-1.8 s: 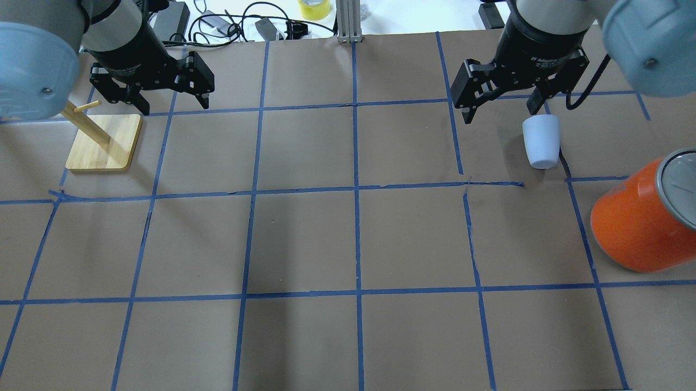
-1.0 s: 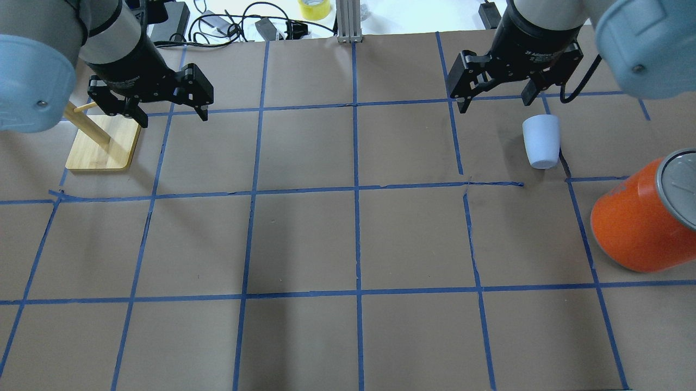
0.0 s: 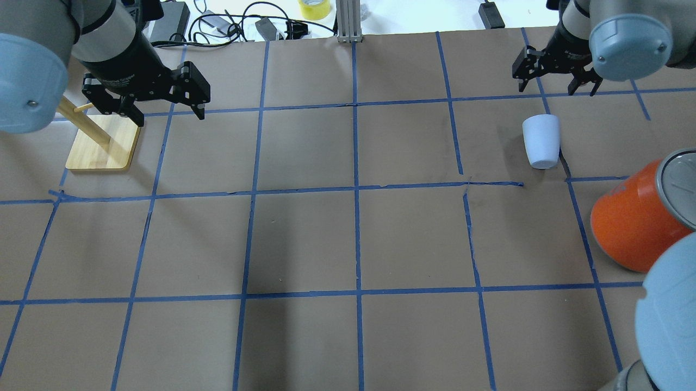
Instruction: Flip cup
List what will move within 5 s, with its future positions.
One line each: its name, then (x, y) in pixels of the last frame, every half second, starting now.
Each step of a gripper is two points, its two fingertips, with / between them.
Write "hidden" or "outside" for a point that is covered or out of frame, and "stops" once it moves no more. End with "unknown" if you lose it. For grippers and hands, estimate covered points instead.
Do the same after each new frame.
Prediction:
pale blue cup: (542, 141) (542, 141) (542, 141) (542, 141) (542, 141) (545, 143) (492, 151) (426, 161) (365, 169) hidden hidden
robot's left gripper: (146, 123)/(201, 115) (148, 124)/(202, 117) (148, 123)/(203, 116) (148, 123)/(203, 115) (148, 123)/(203, 116) (137, 122)/(192, 113) (134, 122)/(189, 113) (132, 120)/(187, 111) (125, 118)/(180, 109) stops
robot's right gripper: (523, 88)/(568, 91) (521, 101)/(562, 104) (521, 110)/(561, 113) (521, 121)/(560, 124) (519, 127)/(557, 129) (523, 132)/(556, 132) (511, 119)/(544, 113) (416, 129)/(444, 114) (334, 177)/(353, 151) (323, 192)/(330, 161) (319, 191)/(323, 160)

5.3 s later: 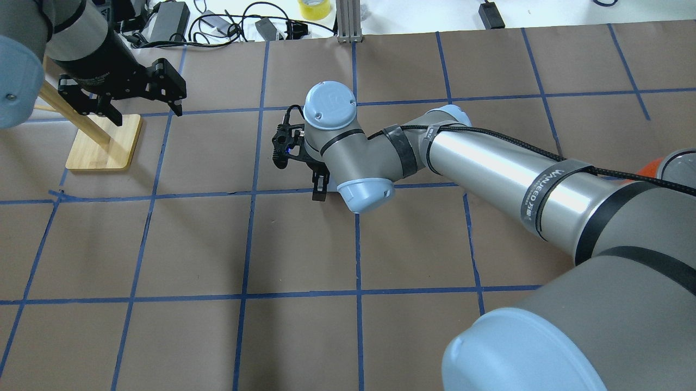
pale blue cup: hidden hidden hidden (323, 173) (323, 173) (323, 173) (323, 173) (324, 173) (308, 160) (284, 140) (237, 107)
robot's left gripper: (124, 122)/(178, 112) (125, 123)/(179, 113) (126, 125)/(180, 115) (148, 143)/(198, 133) (209, 152)/(249, 138) (260, 153)/(295, 139) (290, 158)/(320, 142) (309, 169)/(338, 155) (319, 165)/(331, 158) (294, 129)/(297, 127) (250, 96)/(253, 96)
robot's right gripper: (319, 191)/(323, 161) (315, 185)/(321, 152) (324, 162)/(334, 128) (389, 132)/(409, 98) (440, 120)/(477, 91) (475, 119)/(526, 92) (532, 83)/(590, 64) (525, 87)/(582, 67) (514, 70)/(574, 57) (494, 69)/(553, 56) (490, 68)/(548, 55)

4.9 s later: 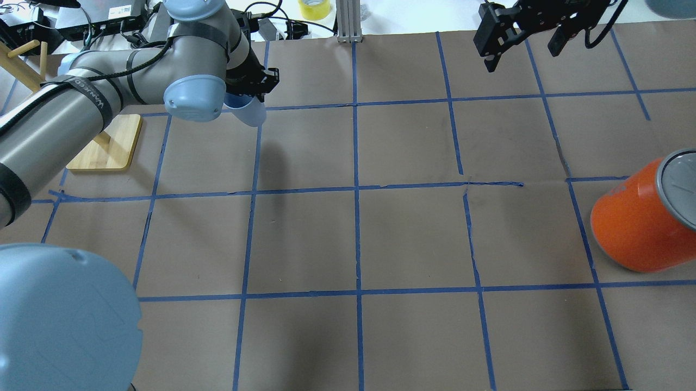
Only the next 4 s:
pale blue cup: (245, 108) (205, 106) (202, 120) (203, 128) stops
robot's left gripper: (260, 100)/(262, 99) (215, 98)/(217, 98) (216, 116)/(218, 116) (216, 123)/(219, 123) (195, 116)/(227, 117) (162, 101)/(209, 100) (132, 117)/(188, 115) (123, 116)/(181, 112) (143, 122)/(199, 116)
robot's right gripper: (491, 66)/(550, 52) (490, 67)/(550, 59) (490, 70)/(551, 66) (489, 73)/(550, 68) stops

